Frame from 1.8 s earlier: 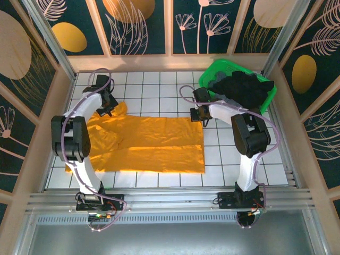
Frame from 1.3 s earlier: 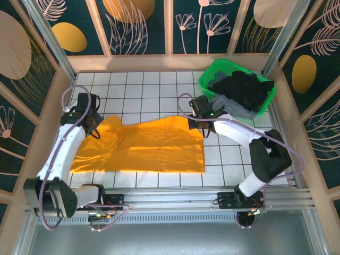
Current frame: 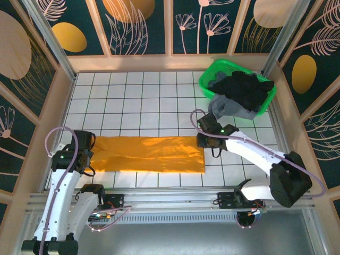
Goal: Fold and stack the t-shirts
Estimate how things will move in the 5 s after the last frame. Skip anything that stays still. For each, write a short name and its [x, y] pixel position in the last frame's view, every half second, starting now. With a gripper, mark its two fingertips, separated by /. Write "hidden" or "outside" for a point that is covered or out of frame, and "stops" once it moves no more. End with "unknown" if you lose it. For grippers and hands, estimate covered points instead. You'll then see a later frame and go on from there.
orange t-shirt: [140, 154] [139, 155] [141, 154] [148, 140] stops
robot's left gripper: [78, 161]/[78, 161] [79, 165]/[83, 158] [97, 144]/[101, 139] [97, 137]/[102, 132] [103, 126]/[109, 121] [119, 144]/[126, 138] [126, 143]/[133, 138] [137, 154]/[143, 150] [104, 155]/[111, 149] [99, 152]/[105, 146] [101, 152]/[106, 147]
robot's right gripper: [201, 141]/[209, 141] [198, 143]/[204, 144] [195, 146]/[201, 148] [202, 126]/[208, 129] [189, 121]/[197, 122] [182, 126]/[191, 128] [182, 126]/[191, 128] [182, 126]/[191, 128] [180, 127]/[188, 129] stops

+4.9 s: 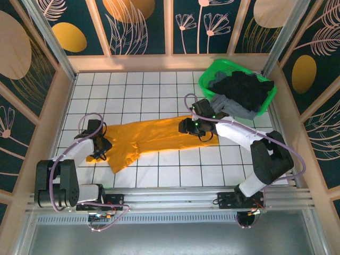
orange t-shirt: [149, 140] [149, 139] [150, 138] [150, 138] [150, 138] [151, 137] [153, 134] [161, 130] [165, 131] stops
robot's left gripper: [99, 153]/[106, 147] [103, 146]/[105, 144] [101, 140]/[101, 140] [100, 130]/[100, 130] [97, 131]/[100, 130] [90, 123]/[95, 119] [119, 135]/[121, 133] [141, 85]/[142, 84] [161, 82]/[165, 77] [154, 126]/[161, 122] [147, 175]/[154, 171]
robot's right gripper: [180, 129]/[189, 131] [180, 129]/[189, 131] [179, 129]/[187, 130] [179, 129]/[187, 130] [180, 130]/[187, 132] [198, 124]/[204, 125] [203, 124]/[206, 125] [186, 160]/[190, 161] [173, 156]/[181, 158] [193, 172]/[202, 173] [190, 173]/[190, 173]

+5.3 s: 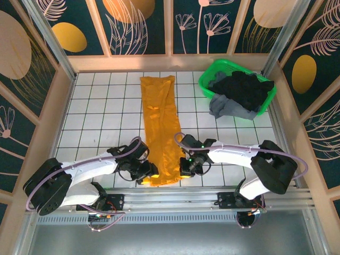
orange t-shirt: [161, 133] [161, 132] [161, 118] [159, 111] [159, 107] [159, 107] [159, 107] [163, 114] [168, 124] [170, 117] [169, 113]
robot's left gripper: [150, 181]/[157, 176] [151, 180]/[151, 179] [149, 154]/[149, 154] [144, 122]/[144, 122] [145, 108]/[148, 105] [133, 121]/[139, 114] [144, 142]/[149, 135] [149, 136]/[149, 136] [149, 148]/[149, 148] [150, 128]/[150, 128] [151, 108]/[151, 108]
robot's right gripper: [183, 176]/[183, 176] [180, 178]/[180, 178] [177, 149]/[177, 149] [174, 116]/[175, 116] [173, 104]/[178, 106] [185, 103]/[193, 107] [176, 127]/[183, 131] [176, 131]/[176, 132] [179, 150]/[179, 150] [182, 136]/[182, 136] [184, 110]/[184, 110]

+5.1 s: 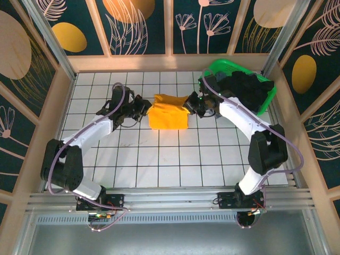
orange t-shirt: [169, 113] [170, 111] [171, 107] [171, 106] [171, 106] [171, 103] [146, 94] [101, 93] [91, 94] stops
robot's left gripper: [152, 106]/[152, 106] [156, 99]/[156, 99] [157, 92]/[158, 91] [150, 95]/[153, 89] [176, 123]/[179, 113] [182, 117]/[183, 113] [164, 107]/[164, 106] [108, 103]/[108, 103] [99, 106]/[99, 106] [89, 116]/[101, 105] [86, 109]/[98, 95]
robot's right gripper: [184, 108]/[184, 109] [187, 102]/[187, 102] [185, 93]/[187, 95] [189, 85]/[195, 90] [192, 113]/[198, 119] [199, 114]/[204, 120] [199, 115]/[204, 121] [193, 114]/[197, 120] [181, 103]/[185, 108] [176, 97]/[184, 106] [217, 79]/[228, 92]

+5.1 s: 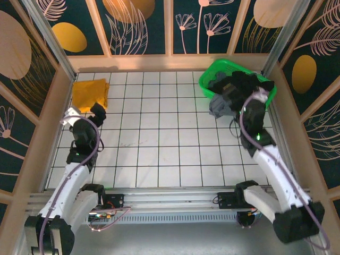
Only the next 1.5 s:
robot's left gripper: [80, 117]/[95, 104] [85, 126]/[103, 119] [86, 121]/[104, 115] [86, 119]/[105, 114]
robot's right gripper: [230, 87]/[243, 100] [236, 120]/[254, 127] [232, 117]/[249, 121] [230, 115]/[248, 119]

